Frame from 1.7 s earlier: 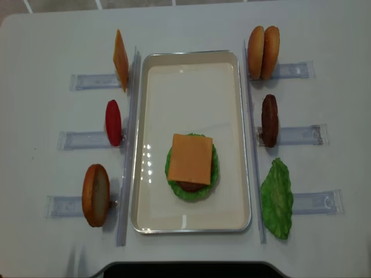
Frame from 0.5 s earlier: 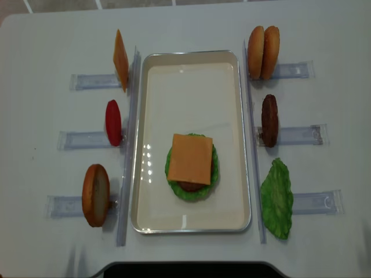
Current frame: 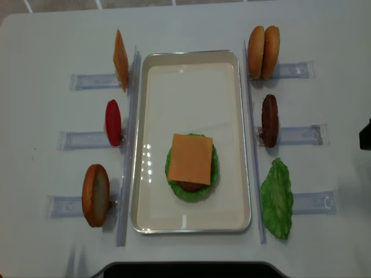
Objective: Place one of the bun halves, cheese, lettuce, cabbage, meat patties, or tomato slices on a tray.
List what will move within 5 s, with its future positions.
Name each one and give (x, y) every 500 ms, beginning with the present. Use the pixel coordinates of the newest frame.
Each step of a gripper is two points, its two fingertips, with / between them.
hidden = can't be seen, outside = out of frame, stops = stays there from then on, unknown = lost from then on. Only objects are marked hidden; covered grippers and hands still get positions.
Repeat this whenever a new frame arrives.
black robot gripper: (361, 139)/(365, 147) (346, 81)/(367, 86) (332, 24)/(370, 25) (309, 17)/(348, 24) (258, 28)/(297, 37) (240, 30)/(278, 38) (233, 30)/(270, 38) (233, 33)/(268, 40) (231, 41)/(265, 47) stops

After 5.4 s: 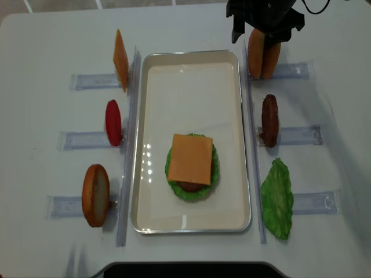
sesame top bun half: (256, 52) (256, 52) (256, 52) (257, 50) (259, 44) (258, 39) (239, 48) (223, 102) (207, 131) (192, 143) (193, 157)
black robot gripper: (234, 43)/(265, 49) (242, 46)/(265, 50) (247, 49)/(265, 50) (252, 48)/(266, 47) (255, 40)/(269, 40) (254, 33)/(268, 34) (238, 40)/(254, 44) (226, 95)/(238, 98) (213, 128)/(224, 130) (199, 140)/(209, 142) (198, 153)/(207, 155)

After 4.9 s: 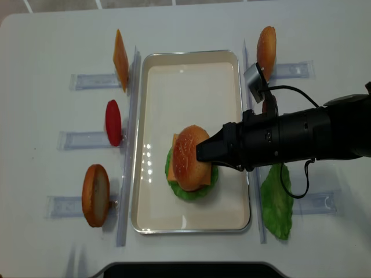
black robot gripper: (197, 153)/(206, 155) (199, 152)/(209, 154) (197, 150)/(207, 153) (192, 150)/(203, 152) (191, 148)/(201, 151) (190, 153)/(201, 155) (190, 156)/(200, 159) (191, 155)/(203, 159) (192, 151)/(211, 158) (195, 145)/(218, 155) (203, 132)/(230, 149)

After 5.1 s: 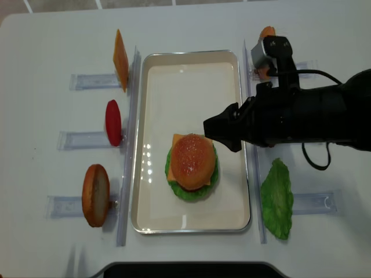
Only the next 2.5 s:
black robot gripper: (205, 129)/(233, 147) (293, 116)/(320, 133) outside outside outside outside

